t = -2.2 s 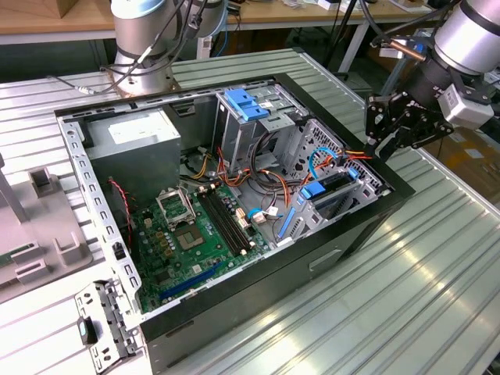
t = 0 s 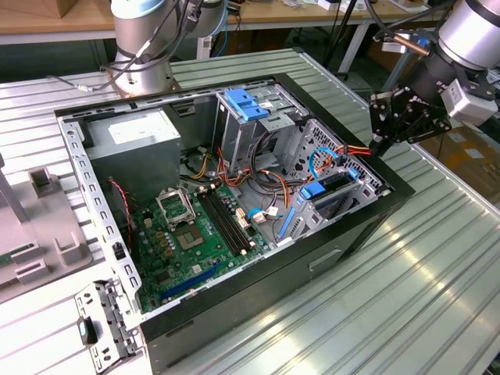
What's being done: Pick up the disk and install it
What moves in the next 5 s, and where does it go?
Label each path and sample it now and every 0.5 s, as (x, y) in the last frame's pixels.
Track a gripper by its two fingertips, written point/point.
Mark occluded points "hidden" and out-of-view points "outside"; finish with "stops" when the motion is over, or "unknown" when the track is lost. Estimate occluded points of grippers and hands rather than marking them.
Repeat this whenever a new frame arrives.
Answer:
multicolored power cable: (336, 156) (335, 156) (335, 156) (335, 156) (334, 155) (333, 156) (331, 156) (330, 156) (328, 157) stops
gripper: (375, 148)/(379, 149) (375, 147)/(379, 148) (375, 147)/(379, 148) (373, 148)/(377, 149) (372, 148)/(376, 149) (370, 149)/(374, 150) (368, 150)/(372, 151) (366, 151)/(370, 152) (364, 152)/(368, 153) stops

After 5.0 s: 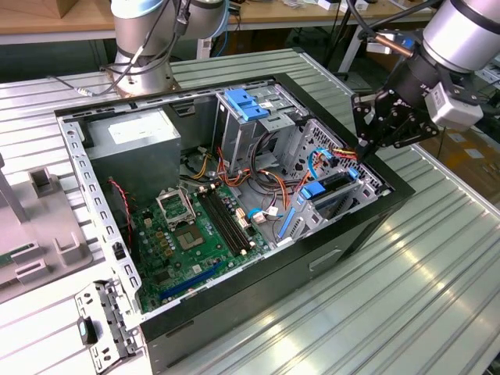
multicolored power cable: (325, 158) (324, 158) (323, 159) (321, 159) (319, 160) (315, 162) stops
gripper: (361, 153)/(365, 154) (359, 153)/(364, 155) (358, 154)/(362, 155) (356, 155)/(360, 156) (354, 156)/(358, 157) (347, 160)/(352, 161) stops

